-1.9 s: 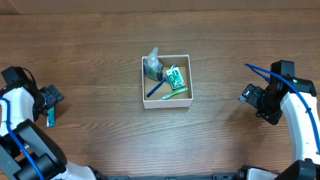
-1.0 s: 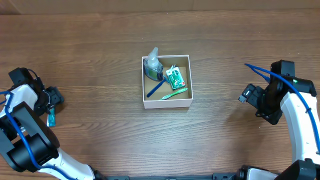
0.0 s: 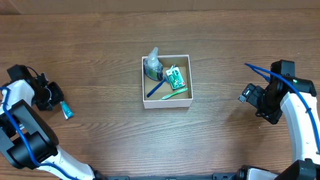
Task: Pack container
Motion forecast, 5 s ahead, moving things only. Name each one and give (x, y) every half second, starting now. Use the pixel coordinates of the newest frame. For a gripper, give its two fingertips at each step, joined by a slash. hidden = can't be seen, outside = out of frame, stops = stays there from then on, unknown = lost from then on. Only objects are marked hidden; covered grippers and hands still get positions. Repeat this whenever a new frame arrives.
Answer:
teal toothpaste tube: (63, 105) (106, 76) (144, 76) (159, 86) (161, 89) stops
robot's left gripper: (62, 99)/(62, 98) (88, 55)/(88, 55) (161, 66)/(162, 66) (161, 77)/(168, 83) (147, 50)/(170, 66) (76, 47)/(107, 46) (54, 69)/(90, 65) (55, 121)/(89, 115) (62, 137)/(94, 130) stops
robot's right gripper: (242, 100)/(264, 116) (242, 100)/(264, 116) (242, 100)/(264, 116) (241, 100)/(263, 115) (235, 92)/(259, 105) (229, 46)/(256, 51) (252, 57)/(283, 64) (253, 99)/(284, 106) (251, 104)/(282, 111) (250, 107)/(281, 114) (242, 110)/(273, 112)

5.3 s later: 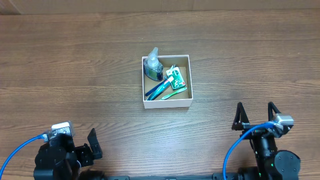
robot's left gripper: (62, 137)/(94, 130) (62, 137)/(93, 130) (62, 137)/(94, 130) (62, 137)/(94, 130) (63, 128)/(95, 122) (76, 104)/(105, 104) (82, 105)/(110, 106) stops
robot's right gripper: (239, 103)/(268, 103) (231, 100)/(258, 99) stops

